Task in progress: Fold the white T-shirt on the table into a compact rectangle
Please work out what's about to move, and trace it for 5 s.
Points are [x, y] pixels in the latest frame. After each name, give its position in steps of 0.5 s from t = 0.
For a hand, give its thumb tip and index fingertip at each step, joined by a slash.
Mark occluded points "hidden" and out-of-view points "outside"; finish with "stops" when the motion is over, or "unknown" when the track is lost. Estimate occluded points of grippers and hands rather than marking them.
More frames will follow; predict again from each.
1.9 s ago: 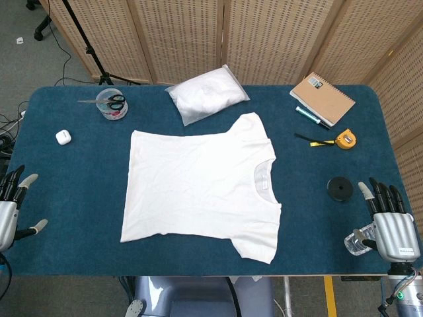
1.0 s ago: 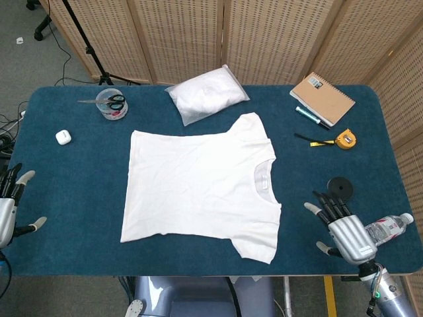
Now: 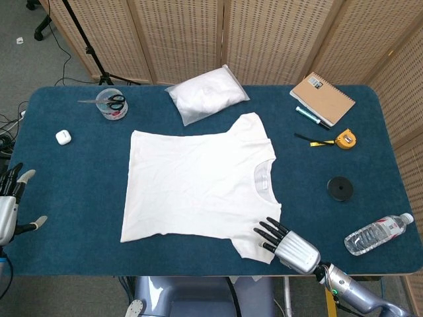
white T-shirt: [202, 186] [202, 186] [202, 186] [202, 186] [202, 186] [202, 186] [202, 186] [202, 186] [202, 186] [202, 186] [201, 195]
left robot hand: [46, 217]/[34, 170] [47, 217]/[35, 171] [47, 217]/[35, 171] [50, 218]/[39, 171] [92, 241]/[98, 208] [117, 246]/[125, 224] [118, 244]/[125, 225] [122, 243]/[128, 227] [123, 239]/[127, 231] [122, 238]/[126, 234] [116, 251]/[120, 247]
right robot hand: [281, 260]/[260, 244] [273, 258]/[257, 245] [267, 251]/[256, 243] [266, 251]/[257, 244] [270, 249]/[262, 243] [274, 247]/[266, 242] [274, 246]/[266, 242] [274, 246]/[266, 242] [274, 246]/[266, 242] [273, 250]/[265, 245] [273, 263]/[266, 258]

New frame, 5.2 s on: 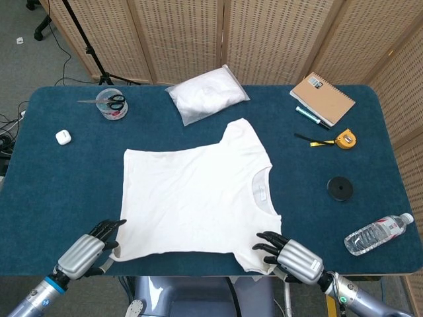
white T-shirt: [201, 201] [200, 218] [199, 225] [199, 203] [199, 197] [198, 194] [197, 191] [197, 190] [197, 188] stops
left robot hand: [112, 259]/[117, 255] [108, 281]/[113, 277] [108, 283]/[114, 280] [108, 223]/[112, 219] [115, 196]/[118, 191] [118, 182]/[120, 176] [115, 179]/[116, 169] [109, 178]/[105, 148] [95, 179]/[90, 147] [89, 178]/[84, 146] [86, 179]/[82, 147]
right robot hand: [274, 270]/[267, 265] [275, 291]/[267, 287] [276, 295]/[268, 291] [273, 231]/[266, 225] [260, 194]/[254, 189] [248, 175]/[242, 169] [245, 168]/[239, 163] [241, 158]/[236, 152] [239, 143]/[234, 136] [237, 139]/[233, 119] [245, 152]/[241, 110]

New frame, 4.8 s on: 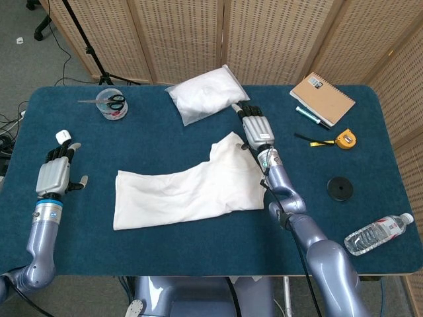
white T-shirt: [197, 187] [197, 187] [197, 187] [197, 187] [197, 187] [197, 187] [197, 187] [197, 187] [192, 186] [169, 184] [129, 182]
left robot hand: [86, 176]/[80, 144] [87, 184]/[86, 151] [89, 192]/[91, 160] [96, 196]/[101, 165] [110, 187]/[113, 159] [119, 186]/[121, 165] [121, 185]/[123, 173] [121, 183]/[121, 175] [114, 180]/[115, 173] [88, 175]/[89, 167] [44, 171]/[45, 164]
right robot hand: [237, 145]/[233, 105] [259, 161]/[254, 119] [304, 189]/[306, 145] [318, 210]/[326, 166] stops

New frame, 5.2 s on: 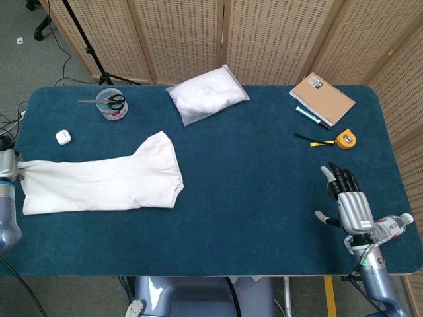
white T-shirt: [108, 181] [111, 180] [132, 178] [137, 177] stops
left robot hand: [22, 170]/[22, 162] [56, 166]/[57, 157] [109, 160]/[110, 151] [138, 157]/[138, 148] [151, 158]/[153, 150] [160, 166]/[163, 136] [141, 169]/[149, 130] [118, 183]/[129, 156] [112, 187]/[123, 166] [115, 185]/[124, 169] [116, 182]/[123, 173]
right robot hand: [315, 211]/[322, 167] [317, 211]/[325, 166] [320, 209]/[329, 164] [322, 208]/[331, 163] stops

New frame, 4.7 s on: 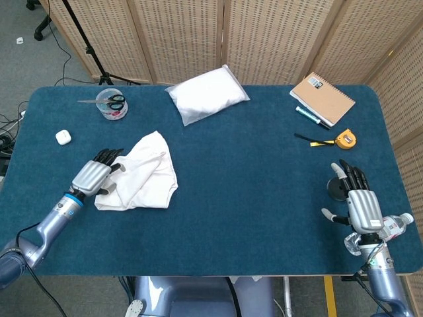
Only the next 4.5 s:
left robot hand: [116, 184]/[124, 170] [116, 180]/[121, 175] [129, 183]/[134, 179] [149, 190]/[154, 187] [162, 195]/[177, 185] [163, 189]/[183, 165] [149, 179]/[161, 145] [156, 183]/[168, 149] [157, 185]/[168, 150] [137, 175]/[142, 135]

